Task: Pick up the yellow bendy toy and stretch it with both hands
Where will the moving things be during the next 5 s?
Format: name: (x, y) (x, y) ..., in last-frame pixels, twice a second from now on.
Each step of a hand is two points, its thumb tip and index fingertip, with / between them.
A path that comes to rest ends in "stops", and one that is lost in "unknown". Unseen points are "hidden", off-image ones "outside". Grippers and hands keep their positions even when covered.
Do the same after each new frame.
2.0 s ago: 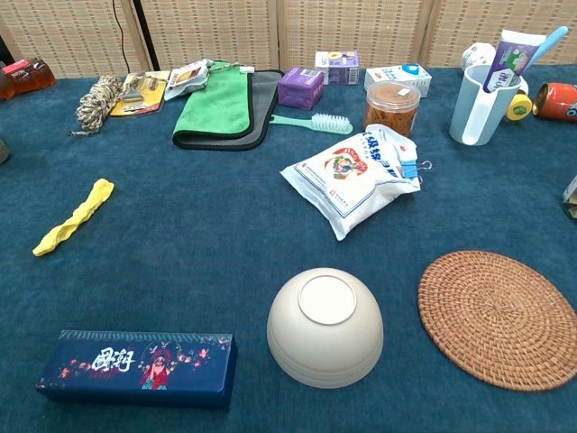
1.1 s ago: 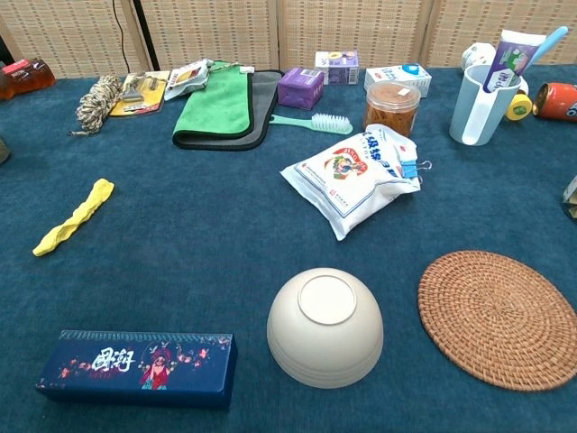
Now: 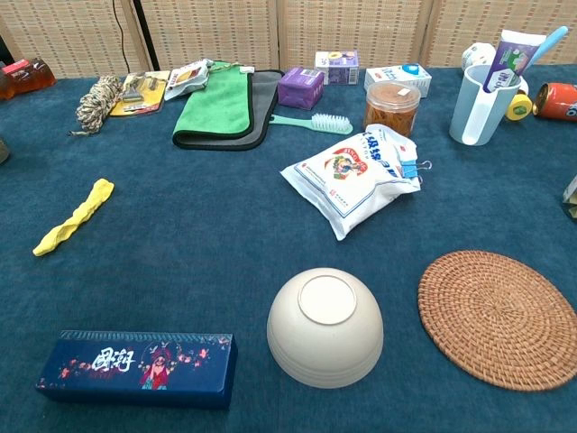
yellow bendy toy: (77, 217) (77, 217) (77, 217) (77, 217) (77, 217) (77, 217) (77, 217) (77, 217) (82, 219) (107, 226) (136, 236)
left robot hand: outside (0, 245)/(15, 210) (20, 251)/(35, 219) (44, 250)/(55, 228) (35, 252)/(45, 233) (33, 247)/(46, 219) (54, 228)/(74, 179) (79, 225)/(100, 174) (103, 230)/(126, 179) (133, 235)/(159, 181) (153, 228)/(185, 169)

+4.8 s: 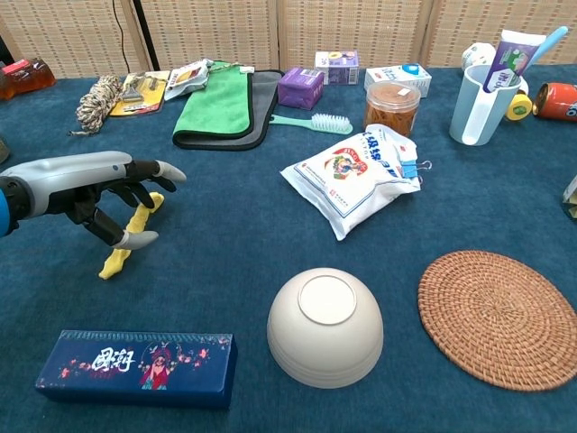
yellow bendy toy: (133, 235) (141, 238) (141, 238) (141, 238) (133, 237) (123, 227) (116, 219) (114, 214) (122, 218) stops
left robot hand: (155, 235)/(184, 179) (149, 217)/(187, 153) (123, 241)/(170, 197) (101, 260)/(155, 235) (114, 267)/(157, 248) (116, 257)/(137, 245) (119, 242)/(130, 232) (124, 230)/(141, 209) (124, 222)/(164, 177) (99, 206)/(130, 182) (87, 207)/(113, 189)

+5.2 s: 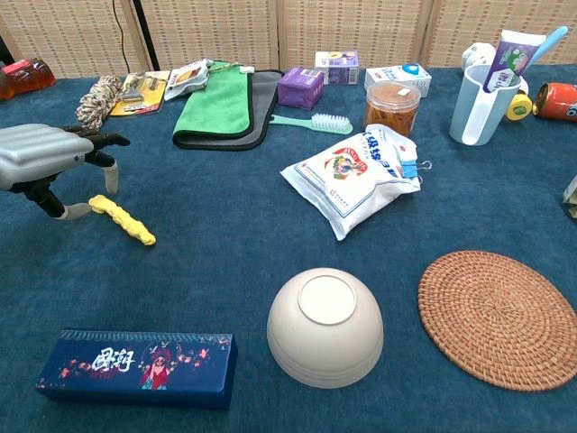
yellow bendy toy: (122, 218) (121, 219) (119, 218) (128, 192) (143, 148) (182, 97) (231, 82) (275, 81) (299, 89) (304, 98) (298, 101)
left robot hand: (89, 207)/(112, 191) (96, 211)/(109, 200) (95, 206)/(106, 196) (101, 178)/(113, 169) (117, 132)/(129, 122) (154, 68)/(168, 59) (205, 42)/(220, 34) (251, 36)/(266, 28) (275, 43)/(291, 35) (283, 53)/(298, 45) (277, 56)/(293, 49)
right robot hand: outside outside outside outside outside (562, 145)/(521, 93) (444, 155)/(412, 126) (376, 159)/(349, 145) (337, 160)/(316, 152) (316, 159)/(303, 155) (310, 160)/(304, 155)

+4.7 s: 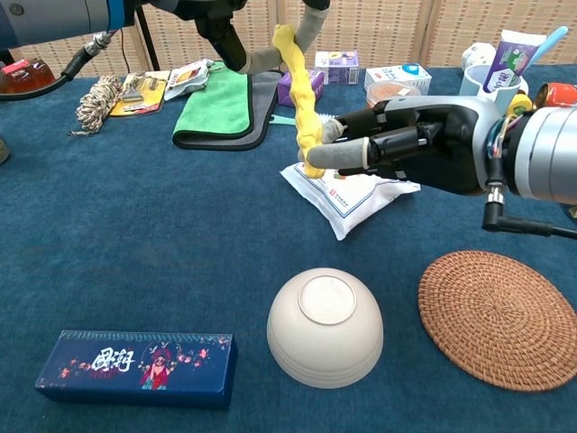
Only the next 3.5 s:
yellow bendy toy: (303, 100) (294, 102) (299, 104) (303, 108) (307, 112) (306, 110) (301, 108) (296, 111)
left robot hand: (281, 55)/(297, 47) (274, 57)/(290, 50) (277, 62)/(294, 55) (284, 65)/(300, 57) (288, 65)/(304, 58) (285, 51)/(301, 44) (265, 22)/(278, 17) outside
right robot hand: (312, 157)/(302, 154) (308, 161)/(305, 155) (309, 162)/(308, 155) (311, 168)/(312, 159) (312, 178)/(314, 167) (315, 189)/(318, 177) (318, 199)/(323, 187) (322, 202)/(328, 191)

